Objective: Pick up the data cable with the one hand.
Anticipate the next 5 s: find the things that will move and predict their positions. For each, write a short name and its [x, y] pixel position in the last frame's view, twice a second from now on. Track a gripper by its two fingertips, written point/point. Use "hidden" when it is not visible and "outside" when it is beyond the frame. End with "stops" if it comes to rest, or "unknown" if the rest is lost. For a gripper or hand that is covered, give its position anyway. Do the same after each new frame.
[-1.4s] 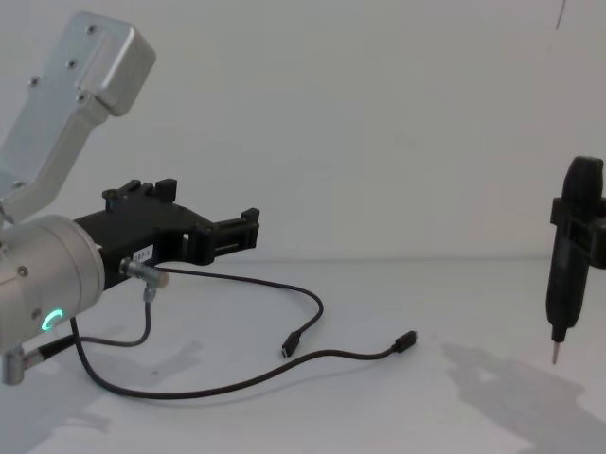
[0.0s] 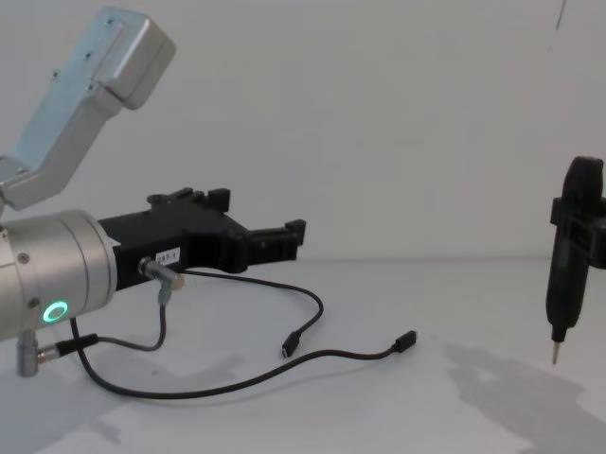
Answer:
black data cable: [220, 326] [220, 326] [220, 326] [220, 326] [220, 326] [220, 326] [219, 325] [217, 323] [214, 321] [211, 319] [209, 317]
black voltage tester pen: [573, 250] [573, 250] [573, 250] [573, 250] [573, 250] [573, 250] [573, 250] [573, 250] [573, 250] [562, 235] [532, 222]
left gripper: [298, 232]/[222, 200] [311, 306]/[246, 266] [318, 371]/[264, 324] [327, 399]/[277, 349] [346, 398]/[296, 351] [347, 393]/[309, 358] [336, 369]/[317, 350] [323, 338]/[315, 328] [296, 323]/[290, 313] [275, 309]/[271, 300] [267, 302]/[264, 293]
right gripper: [556, 212]/[571, 208] [556, 212]/[571, 208] [556, 212]/[571, 208] [556, 212]/[571, 208] [556, 212]/[571, 208] [556, 212]/[571, 208] [556, 212]/[571, 208] [556, 212]/[571, 208] [556, 212]/[571, 208] [548, 196]/[563, 193] [520, 181]/[534, 180]

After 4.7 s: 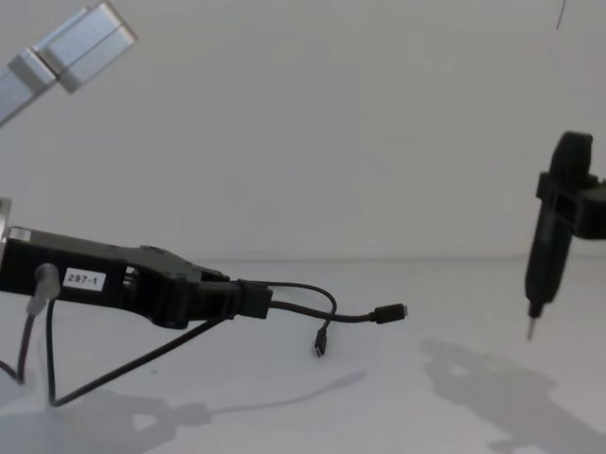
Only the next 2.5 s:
black voltage tester pen: [555, 225] [516, 220] [477, 214] [446, 207] [447, 195] [448, 182]
right gripper: [543, 185]/[558, 184] [506, 178]/[519, 178] [469, 171]/[480, 173] [439, 162]/[449, 167] [440, 148]/[450, 154] [441, 135]/[451, 140]

